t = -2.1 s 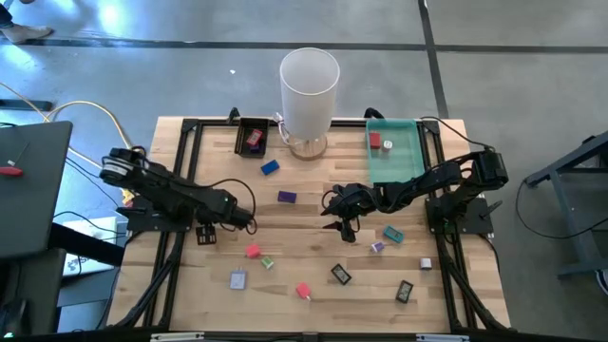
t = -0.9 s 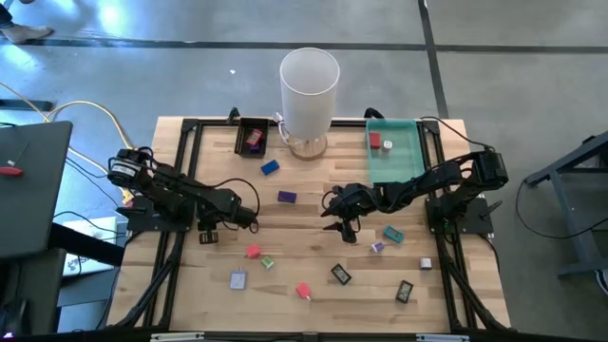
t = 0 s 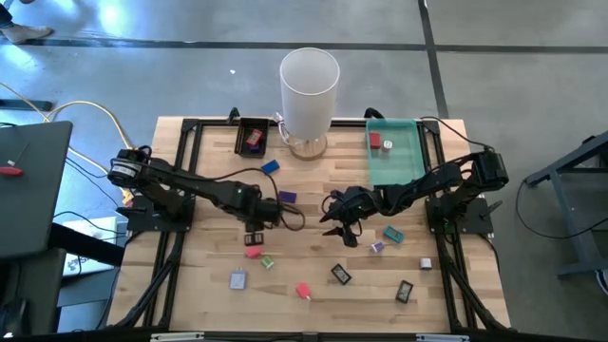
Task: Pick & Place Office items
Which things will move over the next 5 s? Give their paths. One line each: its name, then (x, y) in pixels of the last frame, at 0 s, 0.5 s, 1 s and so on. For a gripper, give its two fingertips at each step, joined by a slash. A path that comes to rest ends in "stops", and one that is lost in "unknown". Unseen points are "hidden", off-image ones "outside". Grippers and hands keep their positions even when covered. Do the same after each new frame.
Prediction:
green and white charger plug: hidden hidden (317, 220) (323, 232) (318, 248) (323, 241) (322, 244) (321, 245) (324, 240) stops
robot's left gripper: (260, 215)/(261, 222) (301, 208)/(302, 216) (320, 211)/(321, 220) (324, 229)/(324, 239) (321, 239)/(322, 249) (326, 232)/(327, 242) (326, 232)/(327, 242) (325, 235)/(325, 246) (328, 231)/(328, 241) stops
robot's right gripper: (322, 233)/(320, 222) (321, 233)/(318, 222) (316, 239)/(312, 228) (321, 248)/(312, 237) (332, 249)/(321, 238) (331, 243)/(320, 231) (332, 244)/(321, 233) stops

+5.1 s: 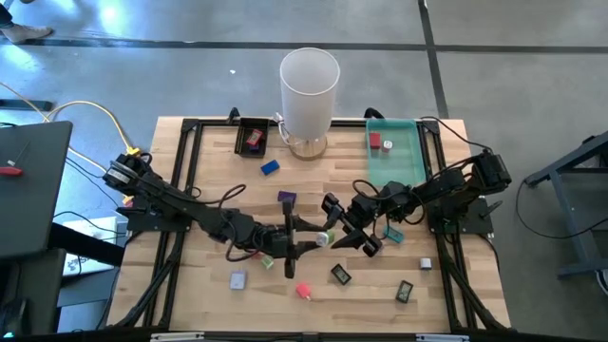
green and white charger plug: (325, 238) (326, 240) (327, 241) (327, 240) (327, 242) (328, 243) (326, 243) (327, 244) (319, 235) (308, 223) hidden
robot's left gripper: (331, 227)/(331, 237) (332, 228)/(332, 238) (330, 234)/(330, 243) (329, 235)/(329, 244) (329, 237)/(329, 246) (329, 239)/(328, 248) (329, 234)/(329, 247) (326, 226)/(328, 245) (313, 227)/(316, 250) (289, 204)/(291, 225) (293, 188)/(294, 205)
robot's right gripper: (333, 248)/(321, 236) (333, 249)/(323, 238) (334, 251)/(321, 239) (335, 249)/(321, 238) (335, 246)/(322, 236) (331, 247)/(324, 241) (330, 247)/(322, 241) (328, 246)/(321, 240) (323, 247)/(316, 240) (311, 221)/(310, 213) (366, 170)/(371, 165)

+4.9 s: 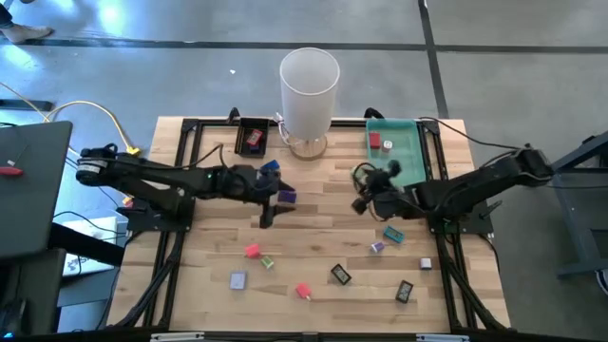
robot's left gripper: (295, 192)/(295, 209) (290, 194)/(291, 211) (290, 208)/(289, 225) (290, 211)/(288, 228) stops
robot's right gripper: (354, 175)/(359, 169) (396, 158)/(402, 155) (402, 151)/(408, 148) (397, 144)/(404, 142) (394, 143)/(401, 140) (391, 144)/(399, 141) (389, 142)/(396, 139) (387, 143)/(397, 140) (383, 137)/(397, 132) (368, 161)/(376, 151) (383, 217)/(385, 207)

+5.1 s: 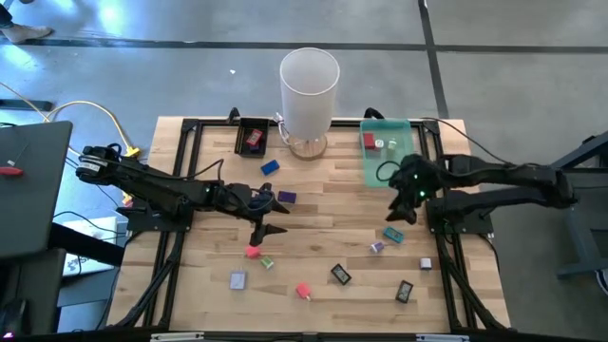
teal toy brick: (393, 235) (393, 235) hidden hidden hidden hidden hidden (344, 213) (321, 206) (315, 198) (310, 198)
robot's left gripper: (289, 214)/(287, 231) (290, 215)/(288, 232) (293, 216)/(291, 233) (296, 214)/(294, 232) (295, 217)/(293, 234) (295, 221)/(292, 238) (296, 214)/(295, 232) (299, 209)/(298, 228) (299, 201)/(300, 219) (295, 182)/(300, 200) (296, 185)/(301, 204)
robot's right gripper: (386, 219)/(389, 210) (391, 229)/(397, 218) (396, 239)/(403, 226) (396, 242)/(403, 229) (394, 244)/(400, 232) (397, 239)/(401, 233) (397, 221)/(401, 214) (337, 222)/(338, 213) (326, 207)/(327, 198) (317, 201)/(318, 192) (310, 202)/(310, 193)

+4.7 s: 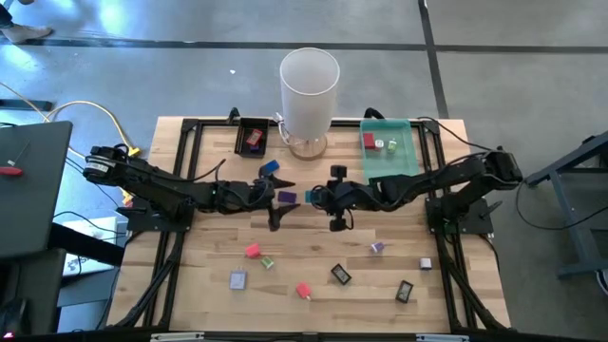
teal toy brick: (313, 197) (307, 199) (306, 198) (305, 200) (305, 200) (305, 202) (303, 205) (301, 208) hidden hidden hidden
robot's left gripper: (296, 185)/(301, 204) (297, 184)/(302, 203) (300, 188)/(303, 209) (309, 192)/(311, 213) (309, 193)/(310, 215) (309, 196)/(310, 210) (309, 202)/(310, 213) (300, 204)/(301, 214) (267, 164)/(273, 171) (246, 131)/(253, 134) (249, 123)/(257, 125)
robot's right gripper: (315, 201)/(315, 192) (308, 203)/(308, 194) (307, 203)/(307, 194) (307, 206)/(306, 197) (307, 203)/(306, 194) (307, 205)/(306, 196) (307, 212)/(306, 199) (308, 209)/(307, 196) (311, 211)/(310, 199) stops

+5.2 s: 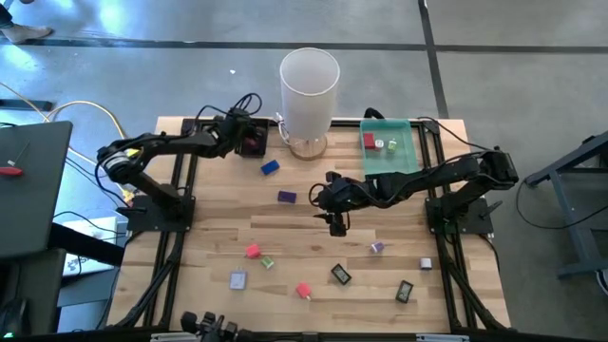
robot's left gripper: (244, 118)/(252, 120) (245, 115)/(253, 117) (246, 117)/(255, 118) (251, 119)/(260, 122) (262, 135)/(270, 142) (262, 166)/(268, 176) (263, 195)/(266, 208) (262, 198)/(266, 220) (260, 216)/(259, 238) (252, 227)/(252, 249) (249, 237)/(250, 258)
robot's right gripper: (314, 215)/(313, 202) (314, 215)/(313, 203) (314, 218)/(313, 205) (314, 218)/(312, 205) (314, 218)/(313, 205) (314, 218)/(313, 205) (313, 221)/(311, 208) (313, 220)/(311, 208) (313, 222)/(311, 209) (313, 223)/(311, 211) (316, 239)/(312, 227)

